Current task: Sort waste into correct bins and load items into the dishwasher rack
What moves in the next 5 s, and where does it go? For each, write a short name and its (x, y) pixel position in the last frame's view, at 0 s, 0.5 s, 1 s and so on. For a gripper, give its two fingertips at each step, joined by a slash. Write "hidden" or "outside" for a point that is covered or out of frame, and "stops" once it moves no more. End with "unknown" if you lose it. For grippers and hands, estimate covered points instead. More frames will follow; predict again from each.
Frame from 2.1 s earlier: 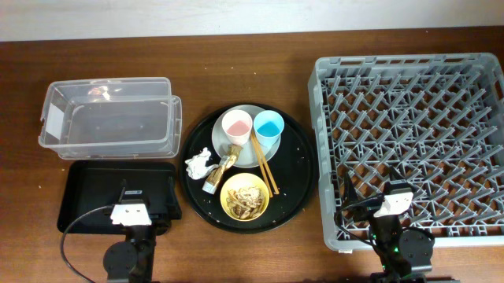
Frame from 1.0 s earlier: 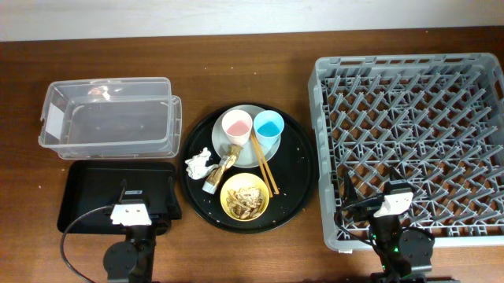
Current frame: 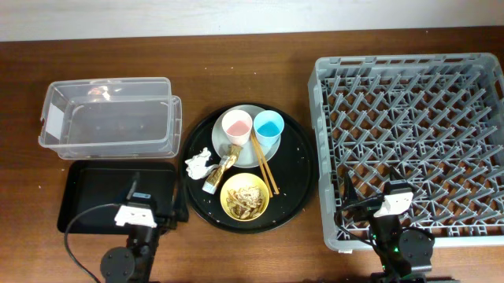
gold snack wrapper: (222, 169) (222, 169) (222, 169) (222, 169) (222, 169) (222, 169) (222, 169) (222, 169) (223, 170) (224, 167) (206, 153)
robot's left gripper: (139, 173)/(182, 179) (132, 171)/(178, 178) (163, 153)/(186, 151) (184, 165)/(207, 166) (181, 156)/(206, 162) (182, 158)/(205, 168) (199, 163)/(214, 169) (215, 163)/(231, 169) (221, 159)/(239, 166) (226, 168)/(232, 171) (220, 146)/(226, 148)

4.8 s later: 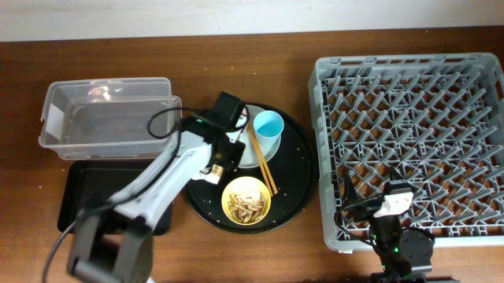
gold snack wrapper: (224, 160) (180, 141) (136, 121) (128, 117) (128, 116) (128, 116) (128, 116) (128, 116) (128, 116) hidden hidden
crumpled white napkin: (201, 164) (201, 164) (201, 164) hidden hidden hidden hidden (200, 166) hidden hidden (147, 126)
robot's left gripper: (224, 155)/(230, 157) (190, 129)/(195, 130) (120, 104)/(125, 102) (110, 113)/(134, 104) (167, 157)/(193, 159) (193, 152)/(216, 170) (190, 160)/(210, 176) (198, 165)/(205, 171) (202, 162)/(202, 162) (145, 112)/(145, 112) (142, 121)/(160, 118)

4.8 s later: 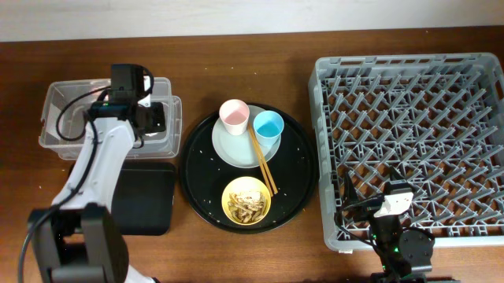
robot's left gripper: (146, 121)/(152, 120) (137, 120)/(158, 118) (147, 179)/(147, 179) (163, 185)/(163, 185) (164, 173)/(164, 173) (163, 160)/(163, 160) (164, 160)/(164, 160) (256, 185)/(259, 185) (264, 197)/(273, 199) (264, 205)/(273, 208) (255, 202)/(264, 205)

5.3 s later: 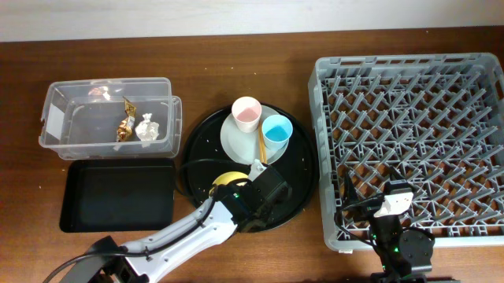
yellow bowl: (233, 194) (233, 194) (232, 194) (232, 194) (231, 193) (225, 184) (218, 175) (173, 170) (130, 177) (119, 174) (120, 167)
robot's left gripper: (248, 200)/(256, 204) (247, 200)/(256, 202) (249, 200)/(257, 202) (252, 197)/(259, 199) (253, 198)/(259, 200) (257, 195)/(257, 195) (255, 187)/(255, 187) (182, 163)/(182, 163) (131, 165)/(131, 165) (110, 167)/(110, 167) (115, 161)/(115, 161)

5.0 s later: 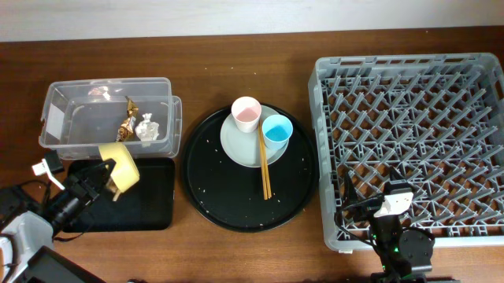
yellow bowl: (120, 167) (118, 166) (123, 167) (125, 167) (132, 170) (156, 168) (198, 167) (221, 187) (225, 188) stops
food scraps and rice: (113, 186) (115, 197) (114, 199) (115, 197) (114, 196) stops
robot's left gripper: (115, 161)/(115, 161) (105, 164)/(105, 164) (118, 164)/(118, 164) (116, 162)/(116, 162) (117, 162)/(117, 162) (150, 158)/(150, 158) (218, 164)/(218, 164) (241, 185)/(241, 185) (236, 186)/(247, 186) (241, 132)/(255, 133) (224, 105)/(236, 103)

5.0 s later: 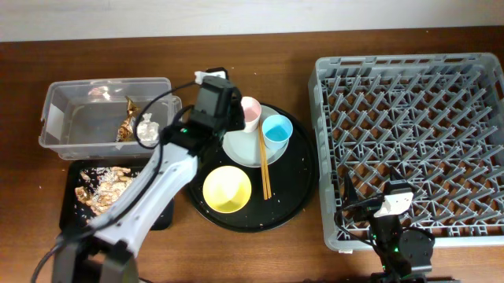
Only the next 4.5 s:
pink cup: (247, 114) (247, 114) (243, 116) (240, 117) (225, 103) (222, 110) (237, 121) (257, 133) (278, 143) (286, 145)
robot's left gripper: (224, 105)/(236, 103) (230, 112)/(242, 111) (233, 118)/(238, 118) (229, 118)/(229, 118) (213, 103)/(213, 103) (206, 108)/(206, 108) (231, 118)/(231, 118) (250, 128)/(250, 128) (272, 136)/(272, 136) (278, 138)/(278, 138)
robot's right gripper: (348, 174)/(388, 168) (348, 174)/(388, 168) (348, 174)/(388, 168) (348, 174)/(388, 168) (348, 173)/(388, 168) (334, 179)/(368, 166) (319, 175)/(337, 144) (309, 168)/(301, 141) (301, 167)/(295, 143) (288, 160)/(288, 145)

